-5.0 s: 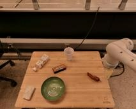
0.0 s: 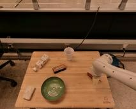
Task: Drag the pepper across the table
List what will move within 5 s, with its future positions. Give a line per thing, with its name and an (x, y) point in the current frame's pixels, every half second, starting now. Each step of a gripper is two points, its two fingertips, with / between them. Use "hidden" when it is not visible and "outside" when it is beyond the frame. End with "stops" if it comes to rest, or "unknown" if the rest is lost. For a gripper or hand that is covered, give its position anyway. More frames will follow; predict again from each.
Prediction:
robot's right gripper: (93, 85)/(89, 71) (93, 85)/(89, 72) (92, 85)/(88, 72) (92, 85)/(88, 71) (92, 84)/(87, 71) (91, 84)/(87, 71) (92, 82)/(88, 70) (92, 82)/(88, 71) (90, 80)/(89, 75) (90, 78)/(90, 77) (91, 78)/(90, 78)

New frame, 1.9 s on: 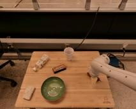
dark red chili pepper: (94, 77) (94, 77) (94, 77) (94, 77) (94, 77) (94, 77) (94, 77) (94, 77) (94, 78) (93, 79) (92, 80)
robot's right gripper: (92, 85)/(87, 71) (91, 84)/(87, 71) (92, 82)/(87, 70) (92, 82)/(88, 71) (91, 80)/(89, 75) (90, 78)/(90, 77) (91, 78)/(90, 78) (91, 79)/(91, 79) (91, 80)/(91, 79) (91, 80)/(91, 80) (88, 82)/(88, 81)

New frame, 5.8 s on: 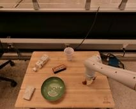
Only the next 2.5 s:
dark red chili pepper: (89, 81) (83, 85) (80, 88) (79, 89) (78, 91) (77, 91)
robot's right gripper: (86, 83)/(86, 83) (80, 88)/(80, 87) (78, 91)/(78, 90) (77, 93)/(77, 92) (76, 97)/(74, 96) (78, 93)/(77, 92)

